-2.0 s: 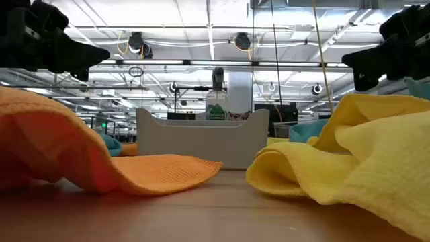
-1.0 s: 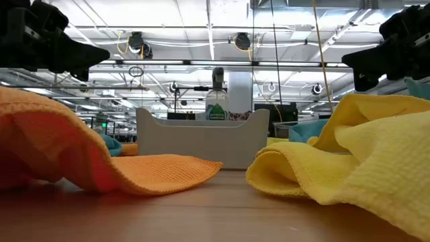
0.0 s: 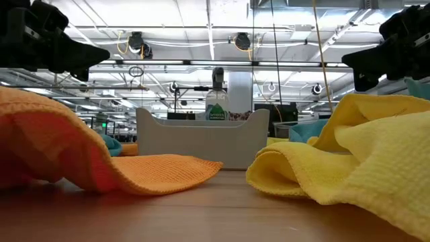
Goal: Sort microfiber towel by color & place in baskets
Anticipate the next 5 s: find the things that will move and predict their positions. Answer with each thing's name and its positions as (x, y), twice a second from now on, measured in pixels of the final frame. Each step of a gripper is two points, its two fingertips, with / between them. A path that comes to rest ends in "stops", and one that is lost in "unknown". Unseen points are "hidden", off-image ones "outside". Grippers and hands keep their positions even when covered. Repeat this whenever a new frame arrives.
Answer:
robot's right gripper: (341, 61)/(341, 61) (342, 57)/(342, 57) outside outside outside (303, 20)/(303, 20) (314, 69)/(313, 71) (315, 107)/(311, 107) (315, 150)/(309, 142) (317, 169)/(314, 159) (311, 166)/(310, 165)

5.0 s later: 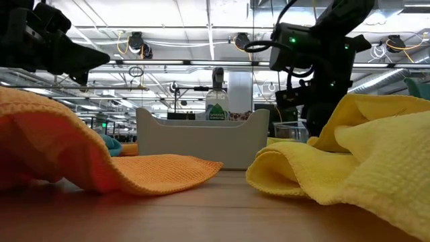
teal microfiber towel: hidden (310, 128) (281, 39) (251, 23) (221, 26) (190, 28) (187, 22) (180, 15) (175, 13) (172, 14) (177, 13)
robot's left gripper: (108, 59)/(106, 58) (105, 36)/(103, 34) (101, 7)/(96, 2) outside (155, 7)/outside (173, 24)/(159, 3) outside outside outside (158, 2)/(157, 1) (154, 5)/(154, 4)
robot's right gripper: (311, 166)/(310, 165) (312, 124)/(312, 124) (270, 29)/(270, 29) outside (172, 15)/(172, 15) outside outside (214, 0)/(230, 10) outside outside outside

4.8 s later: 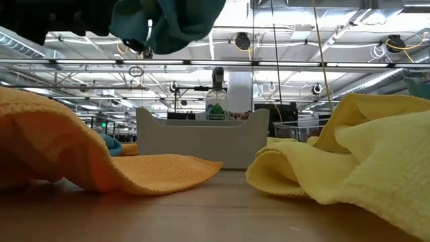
teal microfiber towel: (171, 15) (187, 9) (203, 4) (207, 27) (203, 68) (199, 110) (196, 128) stops
robot's left gripper: (157, 5)/(156, 4) (156, 6)/(152, 2) outside (140, 26)/(121, 11) (139, 37)/(126, 26) (139, 40)/(126, 29) (139, 43)/(126, 31) (140, 56)/(129, 46) (124, 62)/(115, 56) (95, 107)/(99, 107) (69, 147)/(73, 149)
robot's right gripper: outside outside outside outside (181, 80)/(182, 80) (178, 120)/(182, 119) (172, 97)/(187, 101) (208, 49)/(218, 58) outside/(246, 1) outside (217, 6)/(226, 12)

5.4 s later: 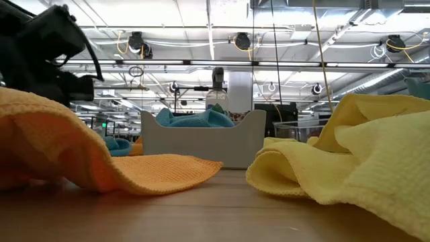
teal microfiber towel: (97, 149) (99, 104) (101, 65) (99, 46) (97, 29) (98, 24) (105, 24) (115, 19) (128, 12) (144, 19) (143, 22)
robot's left gripper: (75, 150)/(74, 149) (102, 95)/(102, 94) (124, 38)/(122, 36) (125, 16)/(123, 13) outside outside outside outside outside outside outside
robot's right gripper: outside outside (159, 8)/(177, 12) outside outside/(153, 3) outside/(143, 10) (125, 5)/(133, 7) outside outside outside outside

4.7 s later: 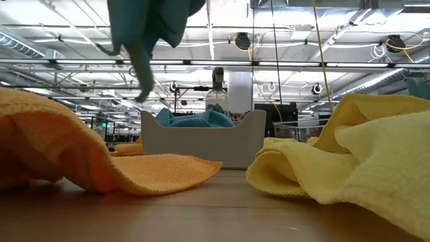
teal microfiber towel: (149, 17) (139, 24) (163, 21) (187, 18) (212, 15) (226, 66) (228, 108) (220, 122) (223, 118) (225, 116) (224, 122)
robot's right gripper: outside outside outside/(154, 7) outside/(147, 2) (208, 6)/(210, 7) (241, 56)/(242, 56) (213, 115)/(214, 114) (210, 146)/(211, 144) (221, 123)/(226, 121) (243, 81)/(245, 84) (215, 100)/(215, 100)

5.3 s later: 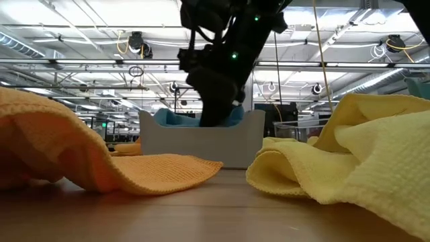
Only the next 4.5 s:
orange microfiber towel: (137, 150) (137, 150) (137, 150) (137, 150) (137, 150) (137, 151) (136, 151) (134, 143) (133, 100) (123, 49)
robot's left gripper: outside outside (135, 10)/(139, 19) (152, 78)/(154, 89) (143, 114)/(144, 123) (149, 134)/(147, 144) (146, 152)/(146, 153) (136, 130)/(136, 130) (127, 69)/(127, 69) outside
robot's right gripper: (200, 135)/(201, 135) (204, 113)/(204, 113) (224, 71)/(224, 71) (247, 9)/(247, 10) outside outside outside (215, 26)/(215, 26) (189, 42)/(189, 42) (172, 38)/(183, 40)

